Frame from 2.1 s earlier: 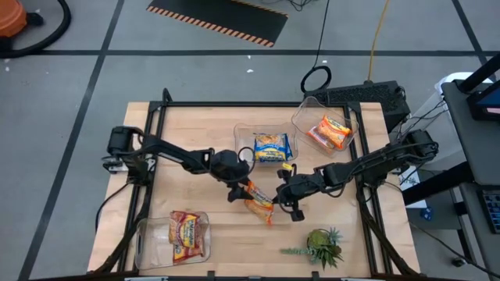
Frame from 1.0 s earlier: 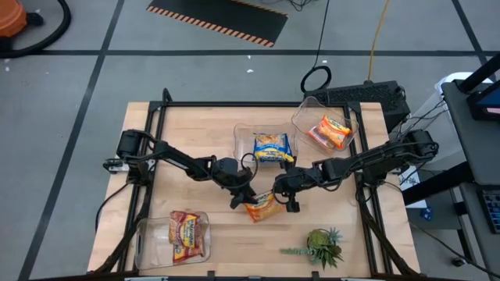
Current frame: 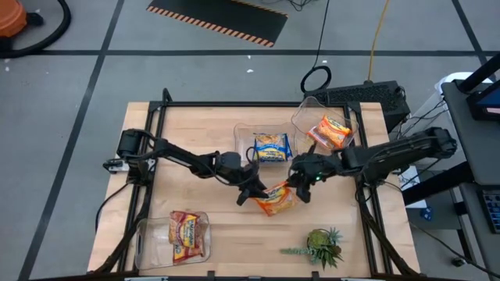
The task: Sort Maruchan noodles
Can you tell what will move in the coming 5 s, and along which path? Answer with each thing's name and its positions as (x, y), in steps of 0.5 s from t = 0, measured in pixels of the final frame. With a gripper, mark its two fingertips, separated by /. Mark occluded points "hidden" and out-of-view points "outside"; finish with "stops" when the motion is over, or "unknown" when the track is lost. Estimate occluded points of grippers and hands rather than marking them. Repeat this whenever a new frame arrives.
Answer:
orange noodle packet: (276, 198) (290, 192) (297, 186) (300, 192) (301, 191) (302, 191) (301, 191) (298, 185) (297, 171) (300, 151) (303, 130)
robot's left gripper: (268, 194)/(267, 198) (280, 192)/(279, 196) (291, 179)/(291, 185) (291, 191)/(291, 197) (293, 186)/(294, 192) (294, 186)/(295, 191) (293, 177)/(297, 189) (288, 155)/(293, 169) (268, 133)/(274, 147) (261, 121)/(266, 134) (260, 113)/(264, 126)
robot's right gripper: (285, 185)/(286, 181) (300, 176)/(302, 172) (314, 187)/(312, 177) (313, 188)/(310, 176) (305, 197)/(302, 185) (300, 200)/(299, 194) (299, 199)/(298, 194) (297, 194)/(297, 189) (291, 173)/(293, 170) (292, 145)/(295, 145) (293, 134)/(297, 133)

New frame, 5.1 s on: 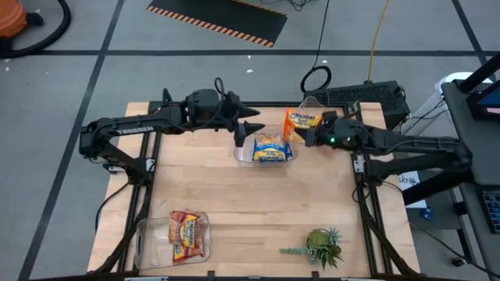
orange noodle packet: (303, 126) (326, 114) (322, 118) (316, 123) (311, 128) stops
robot's left gripper: (259, 114)/(264, 126) (259, 120)/(265, 132) (257, 119)/(264, 130) (257, 122)/(264, 133) (258, 125)/(264, 137) (252, 114)/(261, 125) (252, 110)/(261, 120) (253, 121)/(258, 128) (257, 135)/(257, 135) (240, 143)/(240, 143) (221, 147)/(221, 147)
robot's right gripper: (295, 129)/(299, 129) (318, 115)/(322, 116) (315, 118)/(318, 119) (322, 121)/(326, 124) (323, 118)/(330, 123) (319, 113)/(324, 118) (312, 124)/(312, 121) (316, 125)/(316, 125) (318, 116)/(318, 116) (316, 115)/(316, 115) (310, 127)/(310, 127)

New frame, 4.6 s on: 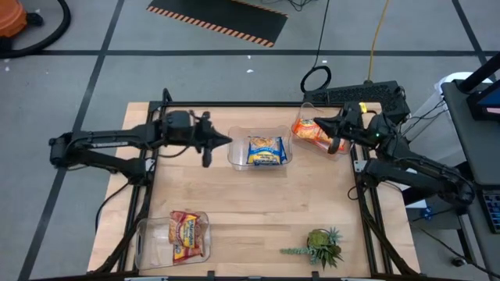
robot's left gripper: (233, 141)/(233, 141) (219, 149)/(219, 149) (215, 151)/(215, 151) (210, 160)/(210, 160) (204, 162)/(204, 162) (203, 164)/(203, 164) (202, 164)/(202, 164) (202, 160)/(202, 160) (202, 160)/(202, 160) (202, 163)/(202, 163) (202, 172)/(202, 172)
robot's right gripper: (314, 118)/(314, 118) (309, 131)/(309, 131) (307, 141)/(307, 141) (306, 148)/(306, 148) (308, 150)/(308, 150) (312, 150)/(312, 150) (315, 150)/(315, 150) (315, 156)/(315, 156) (315, 167)/(315, 167) stops

